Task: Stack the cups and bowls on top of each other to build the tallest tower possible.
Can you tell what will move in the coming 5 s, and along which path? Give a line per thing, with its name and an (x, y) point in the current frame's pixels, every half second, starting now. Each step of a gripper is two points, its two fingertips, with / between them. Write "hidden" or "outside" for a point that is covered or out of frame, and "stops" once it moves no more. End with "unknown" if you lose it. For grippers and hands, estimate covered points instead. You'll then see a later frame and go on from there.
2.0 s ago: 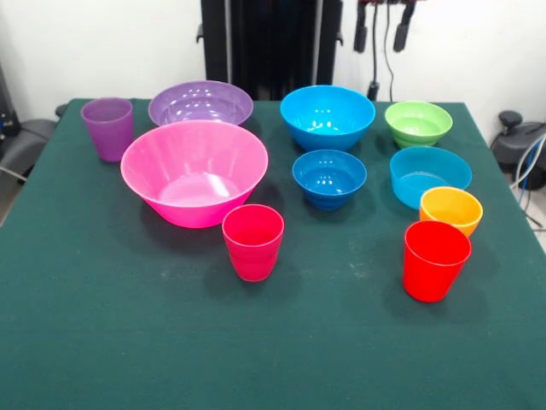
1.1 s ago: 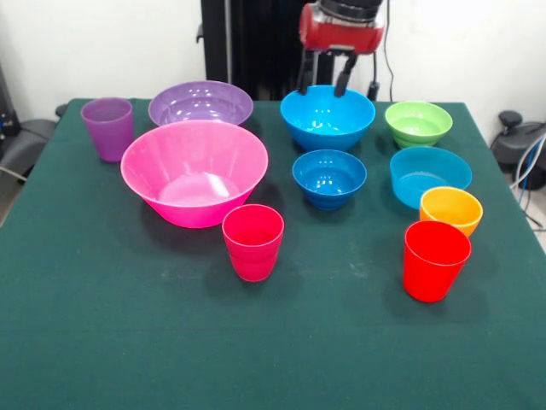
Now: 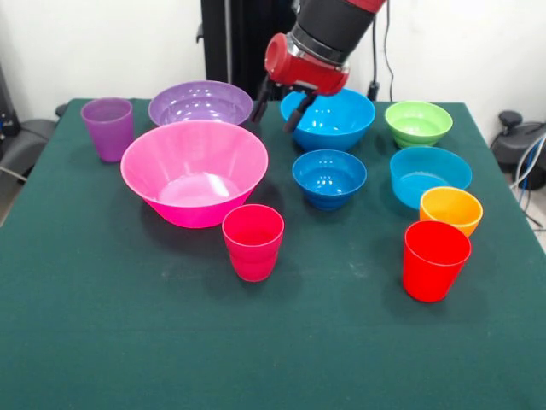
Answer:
gripper: (288, 130)/(263, 123) (277, 139)/(252, 131) (271, 145)/(246, 136) (272, 154)/(245, 145) (288, 167)/(260, 159) (306, 172)/(278, 164) (313, 168)/(285, 161) (312, 163)/(285, 155) (308, 161)/(280, 153) (308, 163)/(280, 154) (326, 178)/(297, 172)

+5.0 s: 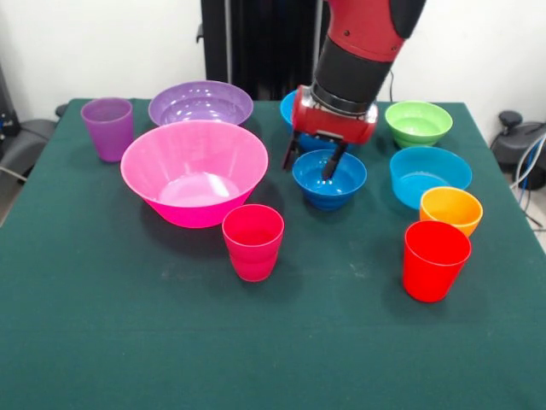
small dark blue bowl: (329, 179) (329, 179) (329, 179) (329, 179) (329, 179) (329, 179) (329, 179) (318, 173) (313, 171) (316, 166) (319, 157)
gripper: (326, 178)/(297, 172) (350, 184)/(322, 179) (363, 187)/(334, 182) (366, 188)/(338, 183) (372, 190)/(344, 185) (369, 190)/(343, 185) (361, 188)/(336, 181) (348, 184)/(342, 182) (339, 180)/(339, 180) (344, 174)/(344, 174) (348, 165)/(348, 165)

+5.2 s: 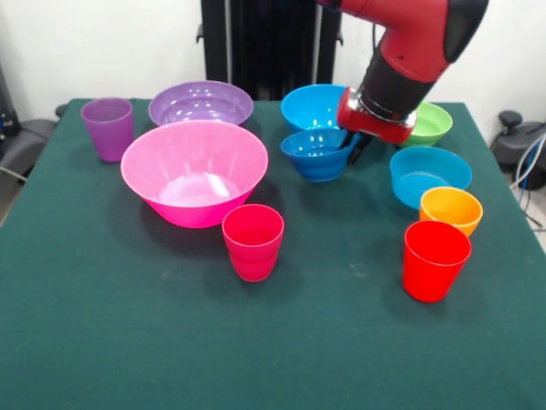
small dark blue bowl: (320, 153) (315, 150) (310, 152) (289, 157) (244, 163) (200, 170) (192, 184) (187, 202) (167, 222) (138, 242) (128, 260)
gripper: (347, 162)/(347, 162) (343, 161)/(343, 161) (339, 161)/(339, 161) (328, 168)/(328, 168) (283, 174)/(283, 174) (240, 183)/(240, 183) (225, 190)/(225, 190) (228, 212)/(228, 212) (206, 230)/(206, 230) (179, 249)/(179, 249) (167, 266)/(167, 266)

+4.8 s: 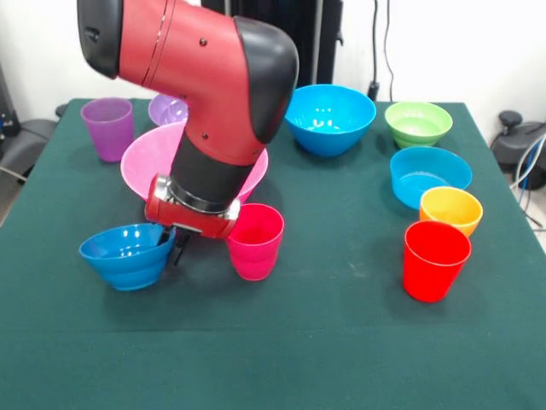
small dark blue bowl: (128, 255) (127, 268) (138, 290) (134, 310) (131, 320) (130, 319) (131, 312) (129, 303) (119, 287) (110, 284) (109, 287)
pink cup: (253, 240) (260, 239) (266, 240) stops
gripper: (170, 260)/(170, 260) (167, 273)/(167, 273) (179, 297)/(179, 297) (178, 318)/(178, 318) (177, 326)/(177, 326) (171, 322)/(171, 322) (174, 313)/(174, 313) (172, 306)/(172, 306) (163, 293)/(163, 293) (153, 288)/(153, 288) (152, 291)/(152, 291)

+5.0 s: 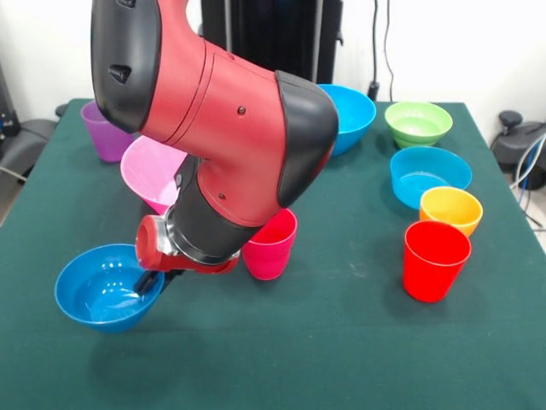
small dark blue bowl: (109, 287) (116, 289) (130, 293) (142, 300) (148, 307) (145, 313) stops
gripper: (152, 291)/(152, 291) (157, 292)/(157, 292) (170, 295)/(170, 295) (180, 301)/(180, 301) (185, 308)/(185, 308) (198, 311)/(168, 312) (198, 311)/(168, 312) (197, 310)/(167, 310) (199, 298)/(166, 297) (196, 282)/(162, 279) (209, 258)/(175, 255)

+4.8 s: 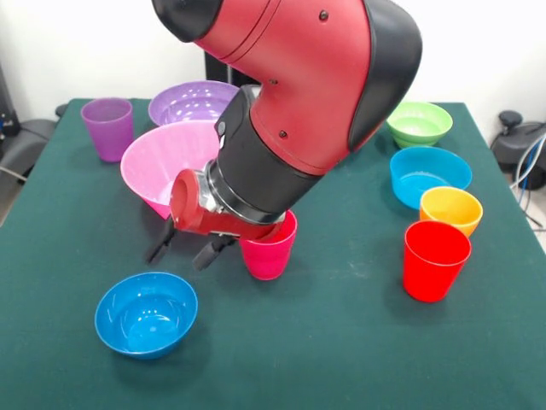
gripper: (199, 264)/(164, 261) (232, 247)/(199, 245) (263, 225)/(232, 224) (279, 202)/(249, 202) (288, 183)/(257, 183) (288, 168)/(256, 167) (288, 159)/(256, 158) (288, 152)/(258, 151) (290, 145)/(261, 144) (297, 136)/(268, 136) (298, 136)/(270, 136)

